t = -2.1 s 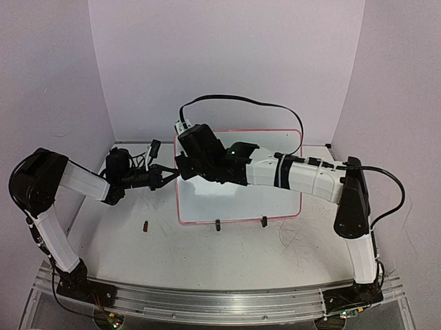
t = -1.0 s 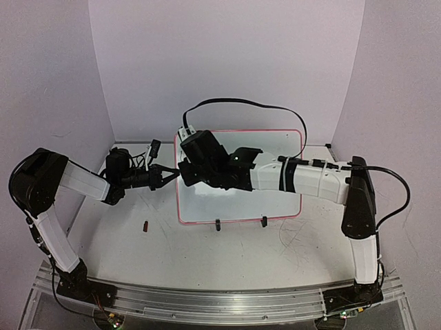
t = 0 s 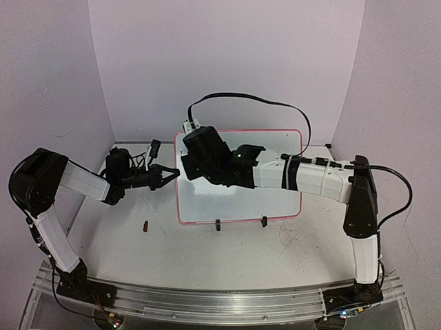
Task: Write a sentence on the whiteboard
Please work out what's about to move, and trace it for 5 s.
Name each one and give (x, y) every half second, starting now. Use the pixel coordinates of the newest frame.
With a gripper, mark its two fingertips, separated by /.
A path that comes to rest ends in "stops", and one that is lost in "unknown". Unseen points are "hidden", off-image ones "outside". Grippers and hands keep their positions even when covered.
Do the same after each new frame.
robot's right gripper: (193, 156)/(195, 156) (194, 156)/(195, 156) (193, 158)/(195, 158) (192, 161)/(194, 161) (192, 158)/(194, 157) (193, 155)/(195, 155) (192, 158)/(194, 157) (191, 159)/(193, 159) (190, 162)/(192, 162) (188, 167)/(190, 166) (188, 168)/(190, 167)

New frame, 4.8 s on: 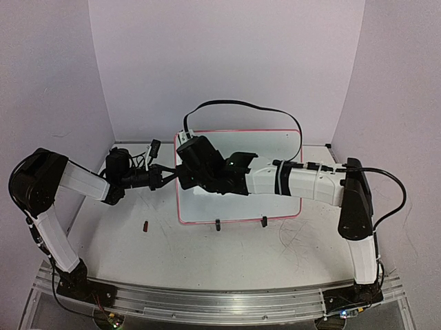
whiteboard marker: hidden hidden hidden (202, 157) (199, 161) (195, 164) (195, 164) (196, 163) (196, 164) hidden hidden
robot's right gripper: (188, 167)/(190, 166) (188, 173)/(190, 173) (188, 176)/(190, 176) (201, 159)/(203, 158) (196, 166)/(198, 165) (192, 165)/(194, 165) (193, 166)/(195, 165) (195, 166)/(197, 165) (193, 167)/(195, 166) (192, 169)/(194, 168) (193, 173)/(195, 173)

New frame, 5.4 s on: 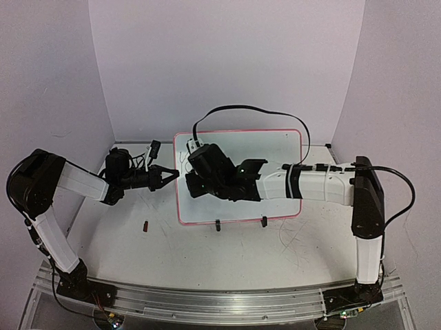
robot's right gripper: (195, 176)/(197, 175) (199, 173)/(200, 173) (199, 173)/(201, 172) (199, 167)/(201, 167) (196, 166)/(198, 165) (194, 166)/(195, 165) (197, 168)/(198, 168) (204, 165)/(206, 164) stops

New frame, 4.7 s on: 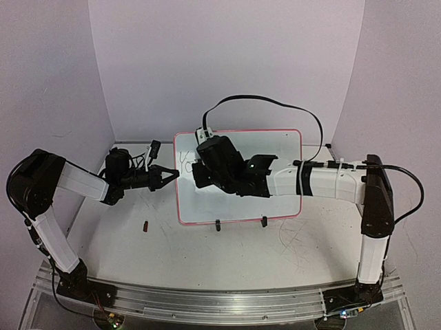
robot's right gripper: (201, 165)/(202, 164) (201, 166)/(203, 165) (202, 167)/(203, 166) (202, 167)/(204, 167) (202, 168)/(203, 168) (201, 172)/(203, 172) (203, 175)/(205, 175) (205, 174)/(206, 174) (206, 172)/(208, 171) (207, 167)/(209, 166) (207, 165)/(209, 165)

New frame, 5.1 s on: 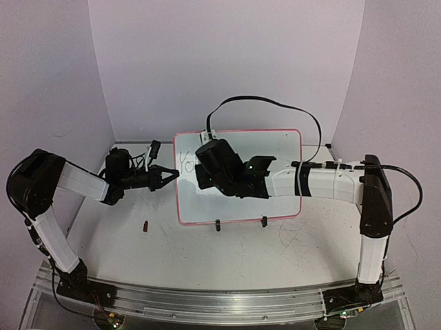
whiteboard marker: hidden hidden hidden hidden (220, 151) (214, 164) stops
robot's right gripper: (207, 166)/(209, 165) (206, 170)/(208, 169) (207, 174)/(209, 173) (209, 174)/(211, 174) (218, 152)/(220, 152) (213, 165)/(215, 164) (209, 162)/(211, 161) (210, 159)/(212, 159) (210, 164)/(211, 163) stops

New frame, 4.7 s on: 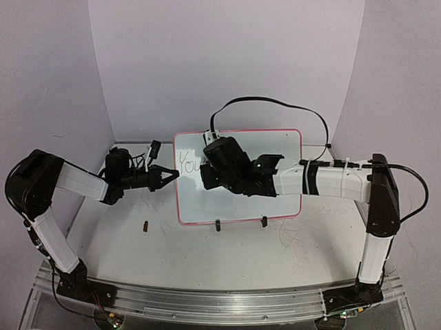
robot's right gripper: (209, 167)/(211, 167) (215, 156)/(217, 156) (213, 162)/(215, 162) (212, 164)/(213, 164) (214, 165)/(215, 165) (214, 166)/(216, 166) (213, 170)/(215, 170) stops

